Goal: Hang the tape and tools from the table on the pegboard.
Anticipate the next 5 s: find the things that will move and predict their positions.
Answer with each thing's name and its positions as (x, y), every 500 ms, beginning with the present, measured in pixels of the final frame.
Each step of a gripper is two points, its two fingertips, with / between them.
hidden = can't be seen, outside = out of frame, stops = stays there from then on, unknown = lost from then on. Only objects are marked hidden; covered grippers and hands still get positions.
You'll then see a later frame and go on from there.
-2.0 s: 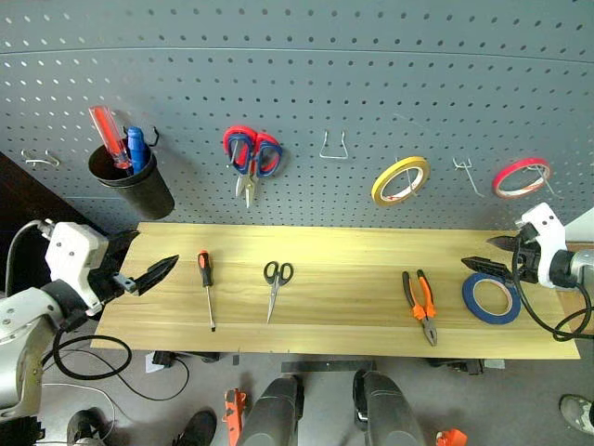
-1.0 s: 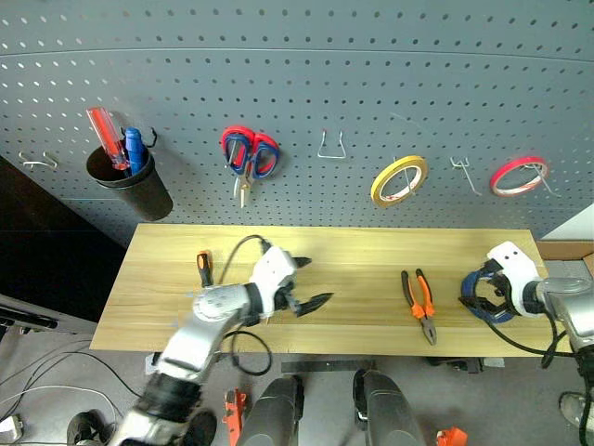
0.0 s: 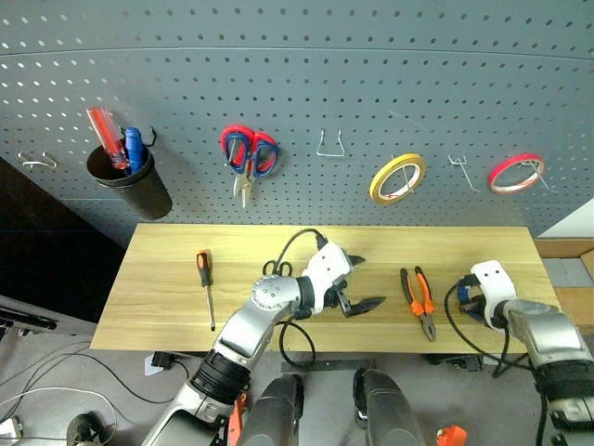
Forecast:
blue tape roll: (484, 298) (484, 202) (440, 179) (415, 175) (431, 178) (436, 177) (435, 181) (435, 183) (437, 184) (440, 185) (443, 185)
orange and black pliers: (419, 303) (396, 288) (396, 289) (397, 289) (405, 294) (408, 296) (408, 297) (394, 271) (363, 205) (332, 139) (306, 100)
small black scissors: (275, 286) (251, 292) (251, 293) (251, 293) (262, 289) (266, 288) stops
orange and black screwdriver: (206, 289) (183, 303) (181, 306) (183, 304) (192, 298) (196, 295) (195, 297) (196, 297) (198, 297) stops
left gripper: (366, 259)/(386, 298) (352, 221)/(376, 258) (343, 217)/(369, 252) (335, 216)/(362, 249) (306, 241)/(329, 277) (292, 259)/(312, 297) (292, 259)/(312, 297) (285, 250)/(308, 287) (262, 232)/(293, 265) (239, 214)/(278, 243) (233, 208)/(275, 237)
right gripper: (461, 307)/(470, 298) (444, 223)/(461, 216) (407, 199)/(421, 191) (382, 195)/(401, 186) (378, 280)/(408, 263) (381, 291)/(410, 279) (394, 294)/(413, 284) (381, 271)/(400, 261) (347, 210)/(375, 194) (314, 149)/(351, 126) (287, 111)/(327, 89)

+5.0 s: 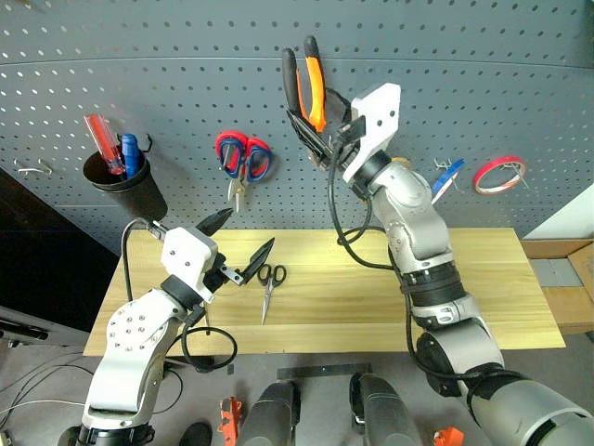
blue tape roll: (443, 185) (442, 186) (440, 187) (439, 187) (444, 189) (449, 191) (455, 193) (455, 191) stops
orange and black pliers: (306, 100) (304, 93) (311, 123) (325, 134) (328, 133) (335, 134) (341, 133) (340, 131) (335, 127) stops
small black scissors: (269, 289) (270, 288) (269, 289) (269, 289) (272, 289) (275, 287) (278, 286) (277, 281) (274, 272) (269, 223) (257, 180)
orange and black screwdriver: (201, 296) (203, 295) (201, 296) (202, 296) (205, 294) (209, 290) (211, 288) (210, 287) (206, 287) stops
left gripper: (233, 208)/(275, 237) (236, 212)/(276, 241) (236, 216)/(276, 244) (228, 219)/(269, 247) (216, 248)/(256, 272) (212, 287)/(260, 330) (235, 296)/(275, 320) (251, 294)/(281, 306) (260, 289)/(273, 293) (261, 238)/(268, 240) (249, 189)/(257, 190)
right gripper: (287, 111)/(327, 89) (285, 101)/(324, 81) (295, 133)/(329, 111) (300, 169)/(342, 143) (318, 228)/(348, 195) (304, 269)/(326, 238) (308, 276)/(329, 244) (312, 279)/(332, 247) (313, 278)/(333, 244) (314, 261)/(334, 226) (315, 224)/(337, 183)

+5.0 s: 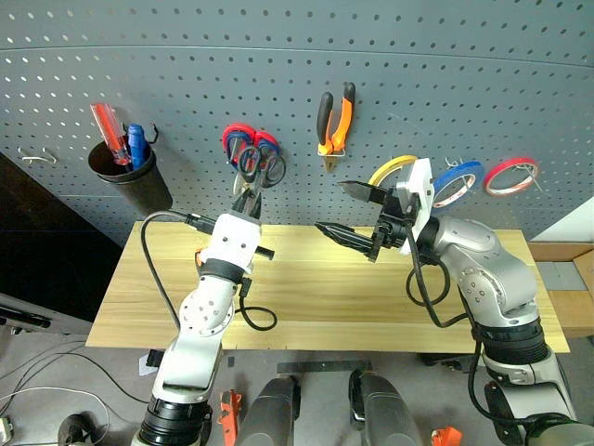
orange and black pliers: (334, 126) (334, 127) (334, 127) (330, 130) (327, 133) (327, 131) (331, 123) (334, 116) (336, 113) stops
small black scissors: (257, 180) (245, 173) (235, 177) (237, 179) (239, 181) (241, 177) (234, 171) (230, 167) (235, 162) stops
orange and black screwdriver: (204, 288) (204, 288) (204, 288) (204, 291) (203, 294) (202, 292) (202, 286) (204, 280) (206, 276) (190, 242) (168, 190)
left gripper: (249, 189)/(257, 190) (236, 182)/(245, 184) (228, 186)/(237, 189) (207, 198)/(228, 199) (178, 210)/(217, 210) (157, 239)/(201, 236) (155, 277)/(194, 275) (174, 279)/(206, 277) (191, 271)/(210, 269) (181, 233)/(194, 231) (160, 175)/(176, 174)
right gripper: (315, 224)/(337, 183) (316, 226)/(339, 186) (314, 228)/(337, 187) (317, 228)/(339, 188) (322, 228)/(344, 189) (320, 239)/(340, 200) (305, 257)/(323, 218) (300, 290)/(313, 246) (300, 305)/(311, 258) (290, 288)/(303, 239) (276, 263)/(291, 210)

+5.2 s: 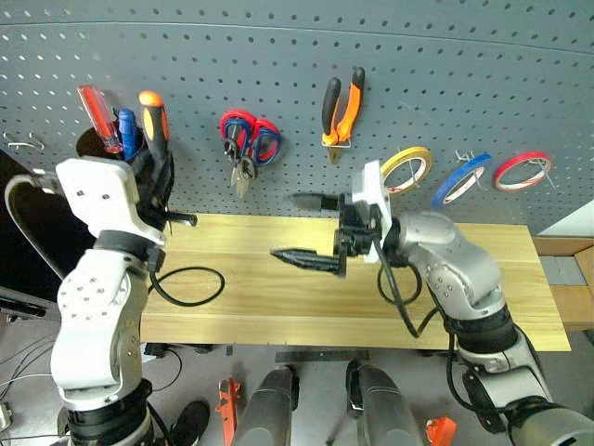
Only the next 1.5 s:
blue tape roll: (461, 181) (456, 185) (450, 185) (447, 186)
orange and black pliers: (341, 114) (337, 123) (331, 125) (329, 126)
orange and black screwdriver: (160, 169) (113, 73) (81, 84) (78, 111)
left gripper: (152, 151)/(169, 151) (93, 54)/(120, 57) (51, 57)/(84, 60) (40, 87)/(80, 91)
right gripper: (270, 253)/(287, 198) (260, 218)/(275, 163) stops

